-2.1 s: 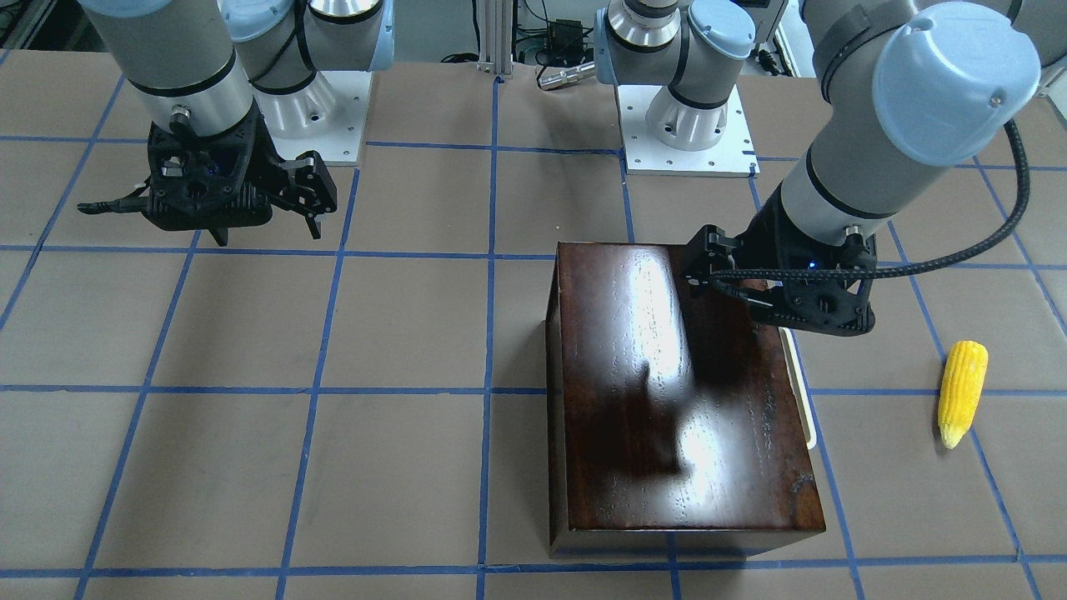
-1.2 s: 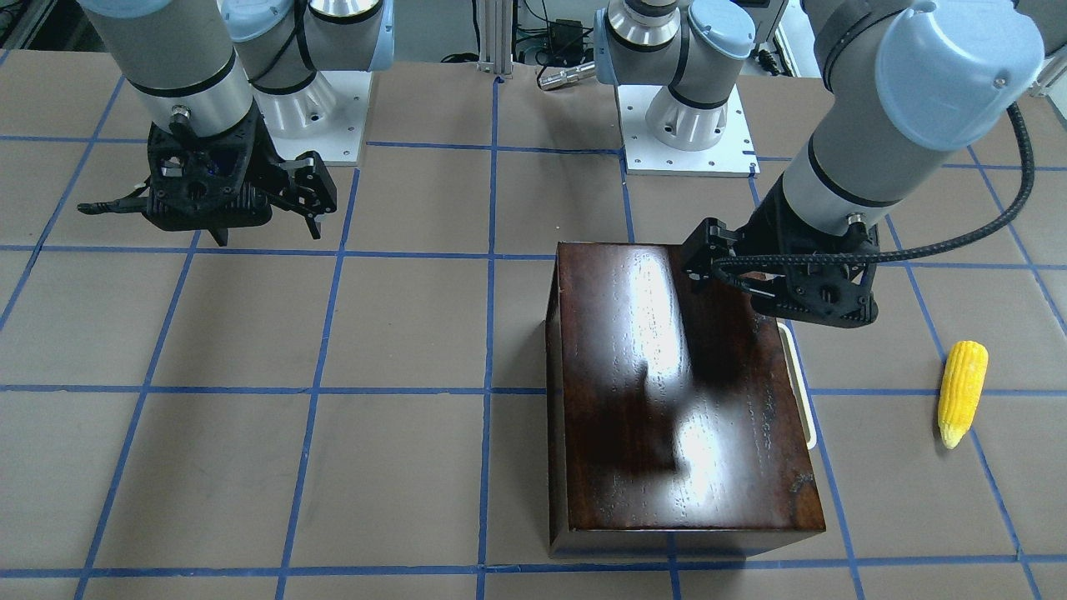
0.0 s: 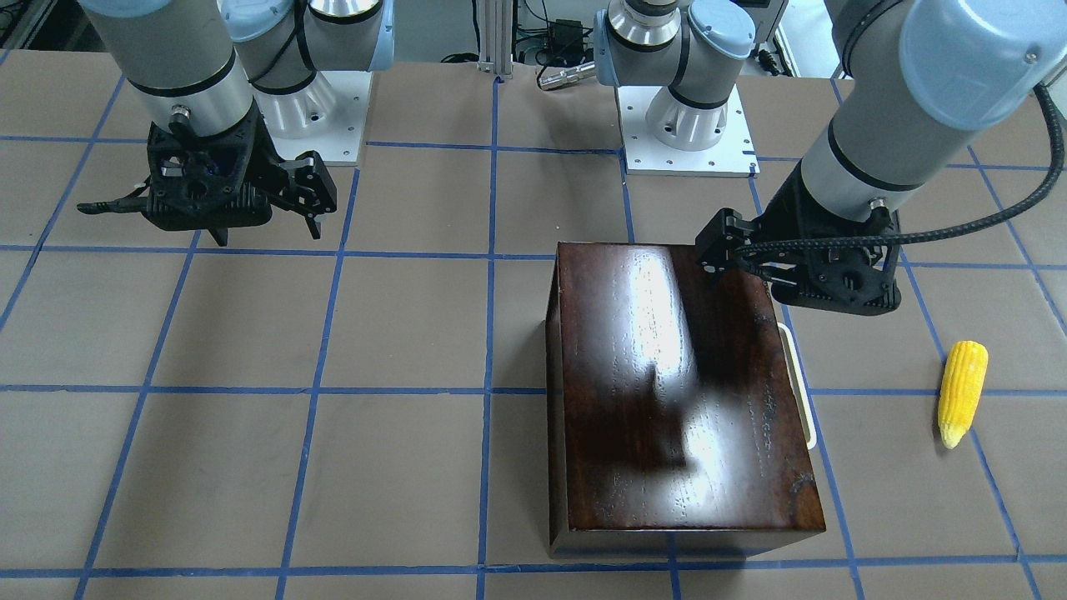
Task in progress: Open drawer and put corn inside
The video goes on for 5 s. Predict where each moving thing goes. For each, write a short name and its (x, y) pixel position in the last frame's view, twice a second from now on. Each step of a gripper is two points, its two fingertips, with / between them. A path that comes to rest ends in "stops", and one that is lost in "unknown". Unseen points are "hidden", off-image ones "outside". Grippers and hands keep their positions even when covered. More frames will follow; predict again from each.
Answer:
robot's left gripper: (792, 289)/(710, 279) (801, 285)/(719, 275) (857, 290)/(775, 283) (931, 316)/(854, 305) (926, 362)/(854, 348) (908, 391)/(847, 375) (874, 402)/(820, 384) (853, 411)/(803, 393) (842, 415)/(794, 398) stops

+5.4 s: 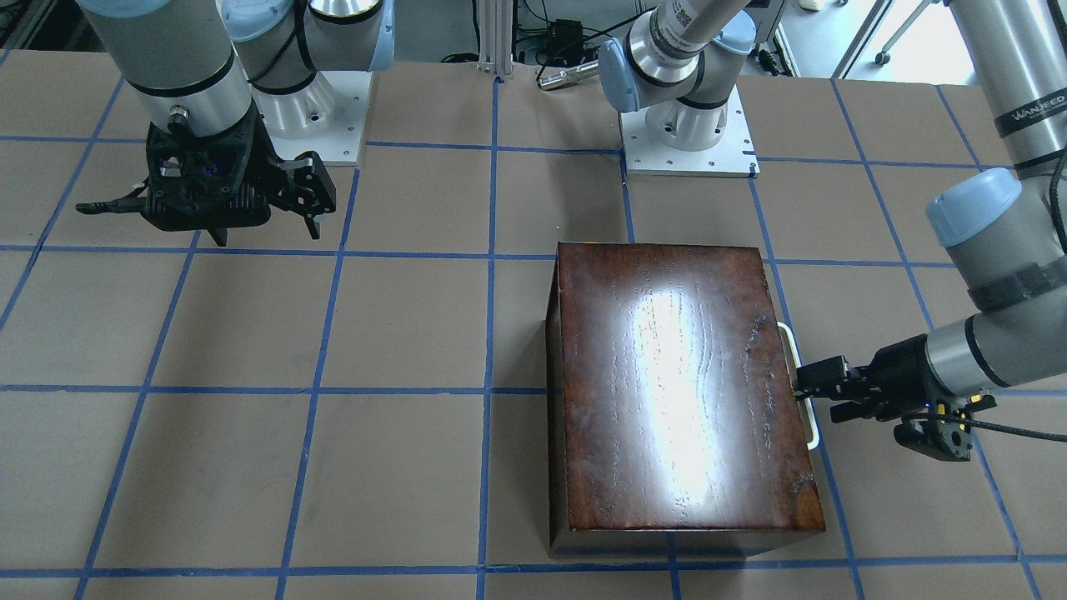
wooden drawer with white handle: (694, 395) (698, 395) (702, 395) (708, 395) (715, 395) (722, 395) (731, 395) (741, 395) (754, 394) (766, 394) (777, 393)
robot's left gripper: (828, 415)/(782, 398) (835, 420)/(787, 403) (842, 423)/(794, 405) (852, 426)/(803, 406) (858, 426)/(808, 406) (866, 426)/(815, 407) (872, 427)/(821, 407) (885, 426)/(835, 407) (902, 428)/(851, 408) (913, 427)/(861, 406) (925, 425)/(873, 404)

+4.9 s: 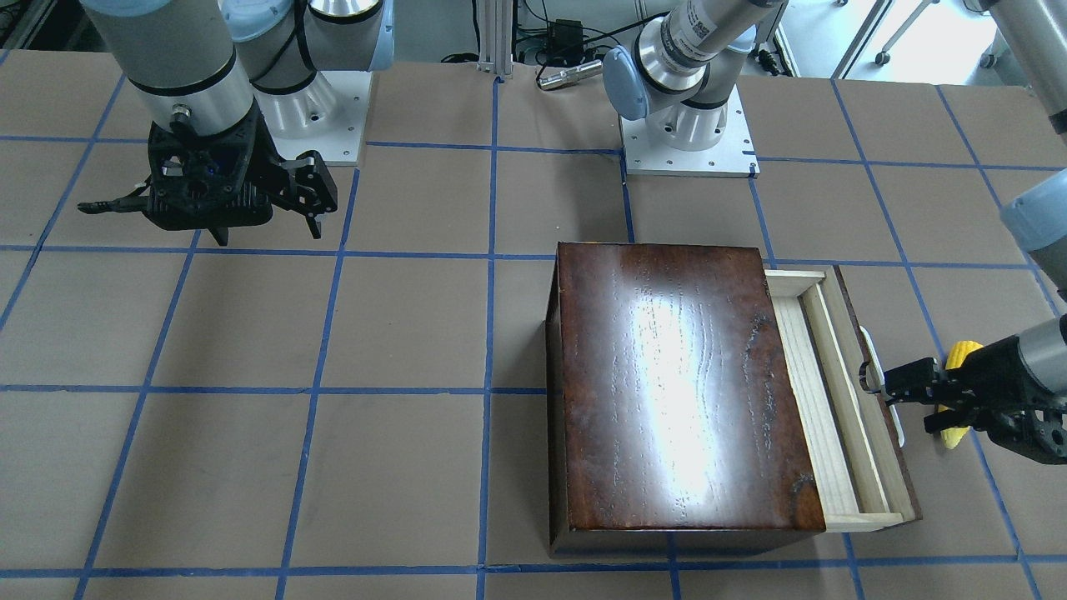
robot's left gripper: (922, 425)/(870, 404) (930, 424)/(877, 403) (937, 421)/(884, 400) (946, 420)/(893, 399) (983, 399)/(926, 379) (1054, 374)/(990, 355) (1058, 378)/(999, 348) (1004, 394)/(952, 361) (995, 392)/(945, 356) (1000, 391)/(953, 353) (991, 396)/(946, 359)

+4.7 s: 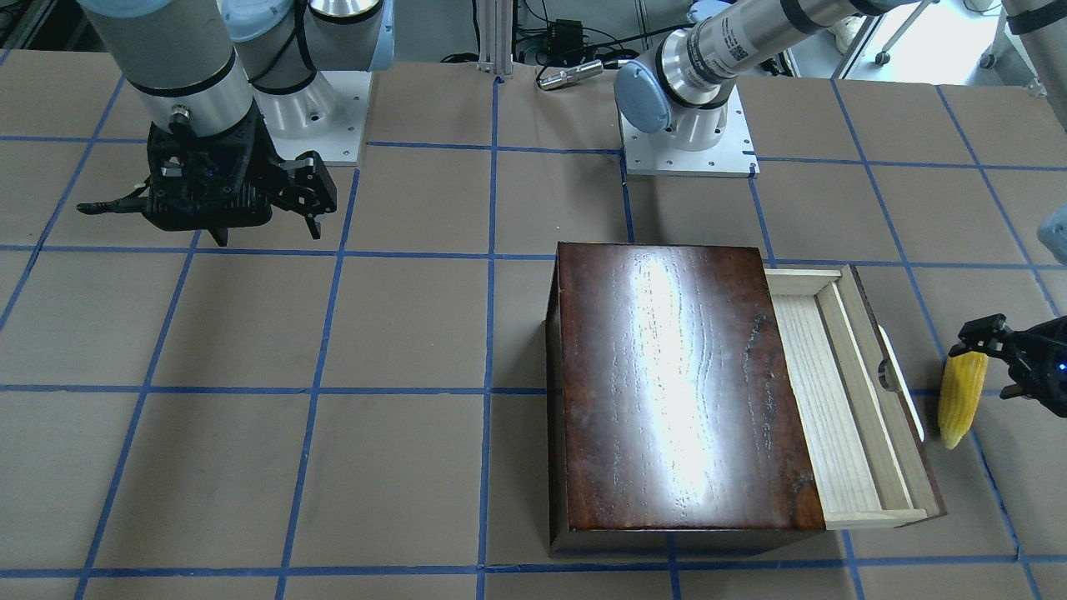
yellow corn cob: (962, 393) (973, 392) (985, 391) (996, 390) (986, 392) (974, 395) (955, 400) (908, 418) (861, 436) (832, 441) (812, 440)
robot's left gripper: (998, 394)/(951, 357) (985, 394)/(946, 362) (975, 385)/(954, 369) (1008, 375)/(993, 366) (1046, 358)/(1026, 350) (1016, 353)/(995, 347) (949, 372)/(928, 369) (887, 388)/(869, 389) (838, 416)/(820, 416) (824, 419)/(806, 417) (841, 402)/(782, 393)

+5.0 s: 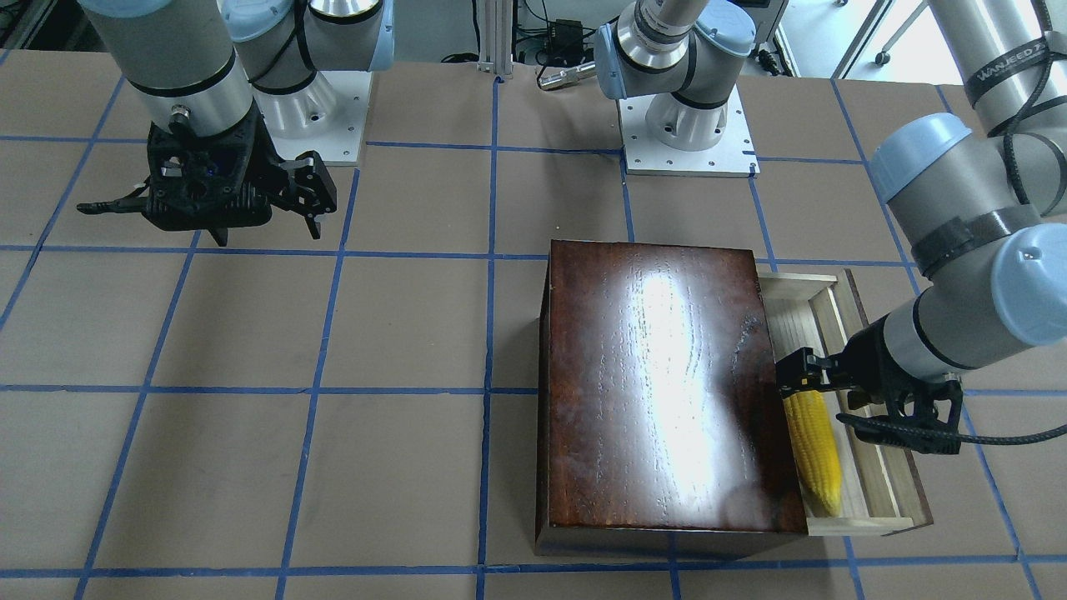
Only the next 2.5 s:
yellow corn cob: (812, 440) (825, 435) (837, 431) stops
robot's left gripper: (840, 402)/(782, 393) (867, 375)/(795, 364) (887, 339)/(808, 332) (797, 306)/(715, 305) (758, 271)/(677, 268) (754, 260)/(674, 257)

